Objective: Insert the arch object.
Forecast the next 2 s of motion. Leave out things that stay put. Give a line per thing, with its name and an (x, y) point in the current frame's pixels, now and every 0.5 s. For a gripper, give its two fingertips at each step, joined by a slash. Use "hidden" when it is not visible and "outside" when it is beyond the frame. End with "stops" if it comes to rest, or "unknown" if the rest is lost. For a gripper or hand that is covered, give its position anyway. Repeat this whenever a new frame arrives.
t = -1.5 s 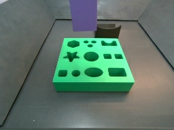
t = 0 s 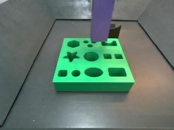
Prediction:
purple arch block: (102, 17) (107, 20) (112, 24) (113, 26) (112, 30)
robot gripper: (91, 11)/(113, 11) (98, 14)/(118, 15) (104, 18)/(123, 18) (105, 20)/(124, 20) (104, 24)/(123, 25)

